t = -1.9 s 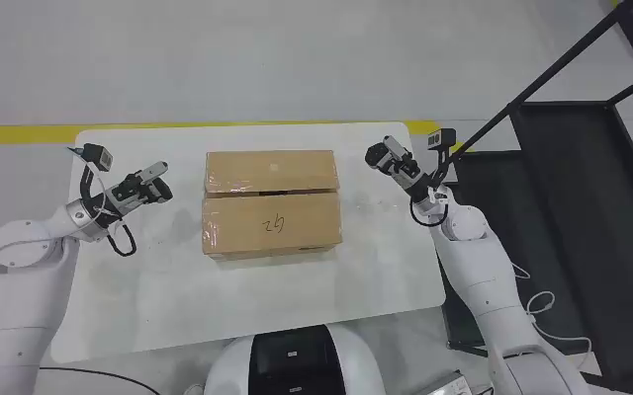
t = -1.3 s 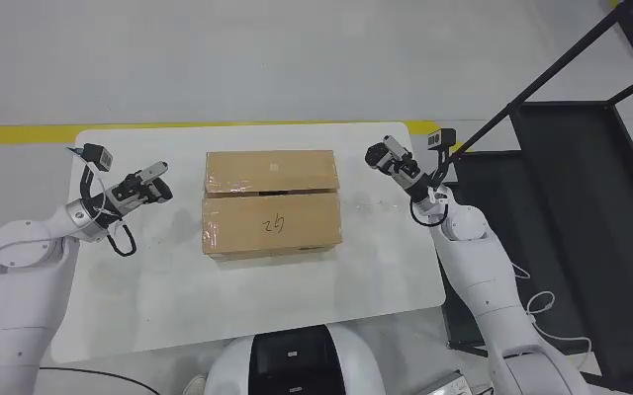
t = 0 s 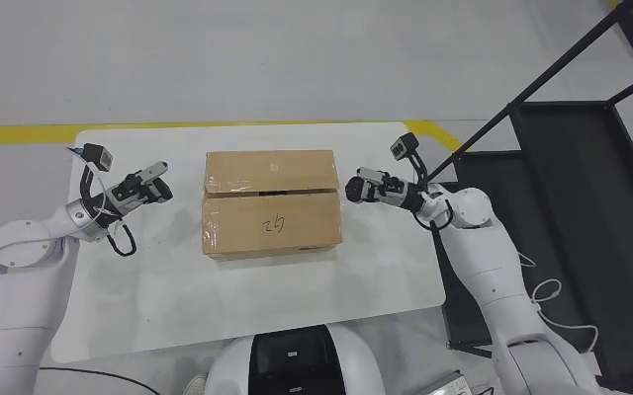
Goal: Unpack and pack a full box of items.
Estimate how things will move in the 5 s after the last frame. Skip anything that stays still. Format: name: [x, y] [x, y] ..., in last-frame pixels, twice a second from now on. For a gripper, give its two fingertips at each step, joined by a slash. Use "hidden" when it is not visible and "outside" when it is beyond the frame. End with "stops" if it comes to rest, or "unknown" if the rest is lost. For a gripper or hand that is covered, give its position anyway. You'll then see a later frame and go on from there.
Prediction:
robot's right gripper: [361, 170]/[346, 188] [349, 182]/[341, 198] [359, 189]/[337, 205] [333, 253]/[313, 264] [305, 293]/[313, 279] [298, 291]/[317, 271] [326, 209]/[315, 230] [324, 158]/[316, 185] [317, 107]/[312, 128] [296, 111]/[312, 125] [294, 102]/[310, 112]

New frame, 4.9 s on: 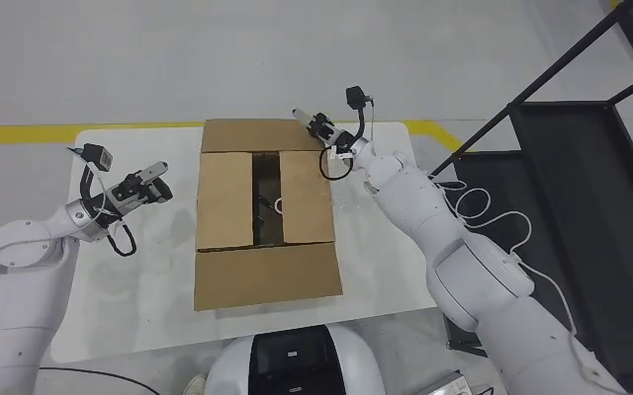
robot's left gripper: [172, 184]/[163, 165] [172, 184]/[163, 165] [173, 185]/[167, 167] [173, 185]/[167, 167] [179, 182]/[182, 175] [162, 154]/[140, 143] [158, 156]/[127, 131] [186, 196]/[188, 164] [177, 167]/[170, 137] [246, 171]/[247, 149] [282, 182]/[306, 176]
robot's right gripper: [293, 111]/[313, 121] [276, 135]/[276, 154] [260, 190]/[276, 201] [260, 190]/[276, 202] [227, 211]/[258, 221] [185, 218]/[210, 215] [136, 247]/[168, 242] [158, 188]/[183, 186] [234, 184]/[253, 186] [306, 195]/[315, 208] [330, 211]/[333, 224]

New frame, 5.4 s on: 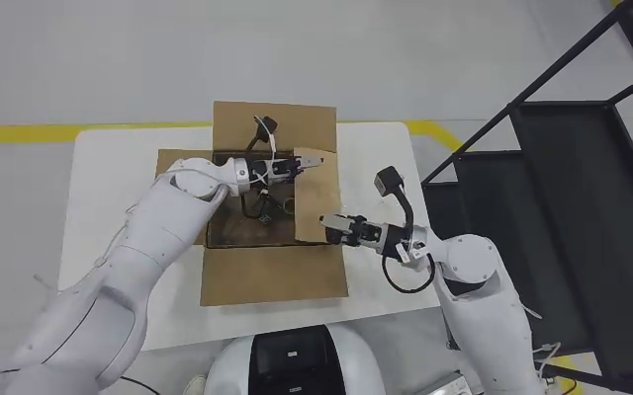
robot's left gripper: [305, 174]/[320, 160] [347, 181]/[353, 160] [323, 157]/[324, 141] [260, 156]/[251, 148] [178, 151]/[168, 140] [162, 155]/[154, 142] stops
robot's right gripper: [323, 219]/[327, 228] [325, 224]/[326, 229] [347, 206]/[363, 228] [331, 203]/[348, 225] [288, 205]/[319, 205] [249, 222]/[297, 208] [248, 221]/[296, 207] [248, 221]/[296, 207] [248, 221]/[296, 207] [248, 221]/[296, 207] [245, 220]/[291, 201]

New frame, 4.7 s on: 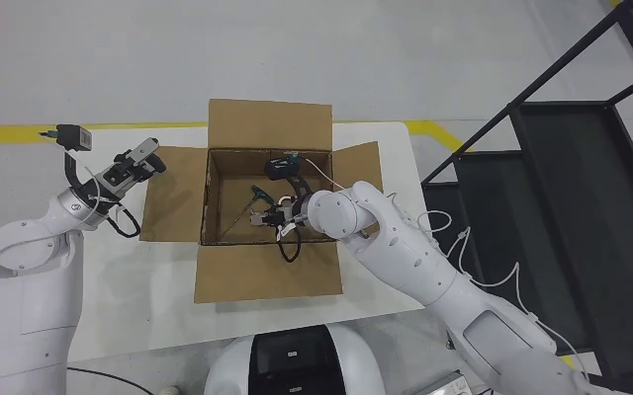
small metal part: [258, 215] hidden hidden [258, 215] [257, 214] [247, 196] [251, 189] [252, 188] [252, 188] [317, 194] [397, 203]
robot's right gripper: [248, 221]/[296, 207] [237, 219]/[282, 195] [228, 232]/[268, 202] [240, 230]/[271, 208] [256, 221]/[262, 217] [245, 202]/[248, 200] [252, 196]/[255, 194] [253, 198]/[256, 196] [253, 198]/[256, 196] [304, 201]/[306, 200] [410, 197]/[411, 197]

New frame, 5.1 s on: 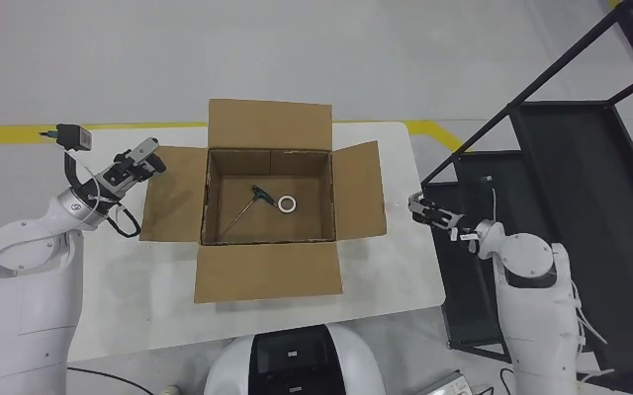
small metal part: [413, 204] [392, 228] [390, 235] [389, 236] [388, 236] hidden hidden hidden hidden hidden hidden
robot's right gripper: [409, 204]/[411, 205] [387, 229]/[390, 230] [378, 222]/[403, 231] [396, 171]/[430, 184] [300, 193]/[338, 172] [265, 211]/[306, 194] [265, 211]/[306, 193] [241, 218]/[280, 187] [247, 214]/[277, 195] [249, 209]/[274, 193] [254, 208]/[272, 196]

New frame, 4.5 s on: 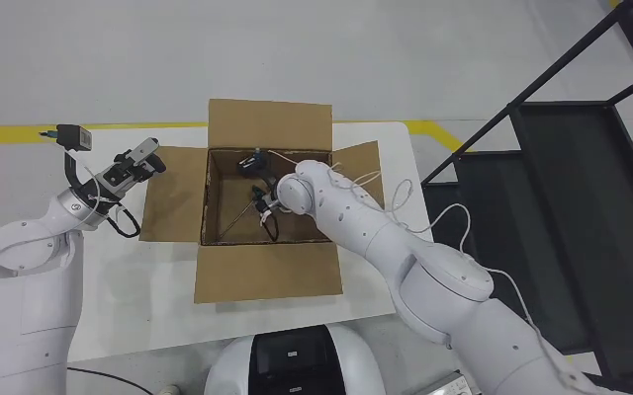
robot's right gripper: [249, 209]/[274, 193] [254, 208]/[272, 196] [262, 201]/[263, 201] [259, 195]/[260, 194] [232, 212]/[266, 183] [231, 213]/[268, 182] [234, 216]/[269, 183] [251, 216]/[271, 191] [251, 213]/[271, 190] [256, 210]/[269, 196] [264, 197]/[265, 197]

